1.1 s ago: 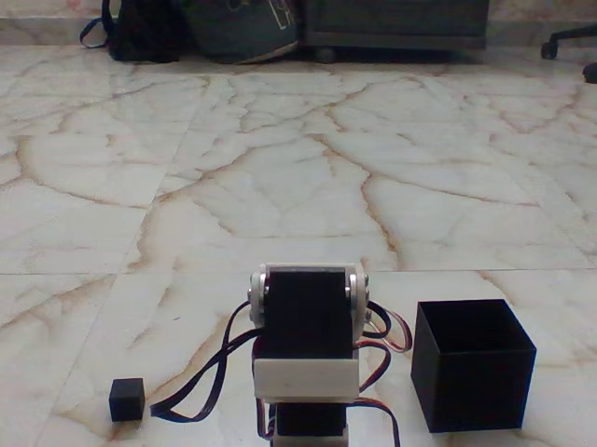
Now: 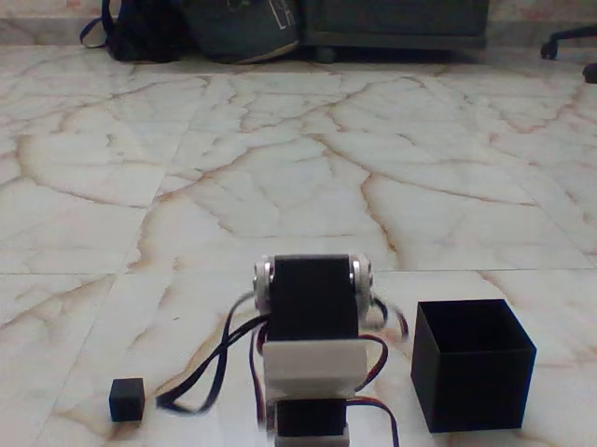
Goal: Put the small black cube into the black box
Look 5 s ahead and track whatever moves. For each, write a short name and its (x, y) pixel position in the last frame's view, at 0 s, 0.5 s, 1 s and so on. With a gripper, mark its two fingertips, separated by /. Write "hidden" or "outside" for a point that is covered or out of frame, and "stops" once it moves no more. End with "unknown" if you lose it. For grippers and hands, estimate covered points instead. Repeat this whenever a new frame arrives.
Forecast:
small black cube: (127, 400) (127, 400) (127, 400) (132, 393) (146, 376) (160, 359) (168, 348) hidden (404, 264) hidden hidden
gripper: (310, 439)/(310, 445) (216, 380)/(215, 385) (162, 394)/(158, 401) (123, 408)/(119, 416) (142, 416)/(138, 424) (142, 424)/(141, 428) (188, 352)/(187, 355) (273, 303)/(272, 306) (382, 280)/(381, 283) (483, 295)/(482, 298) (436, 286)/(434, 292)

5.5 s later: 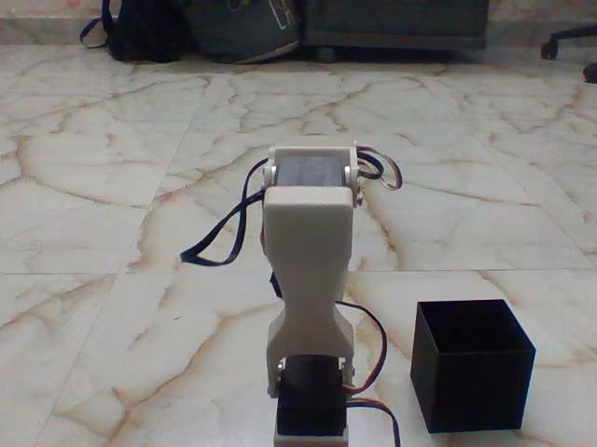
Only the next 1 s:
gripper: (322, 318)/(320, 325) (322, 403)/(320, 412) outside

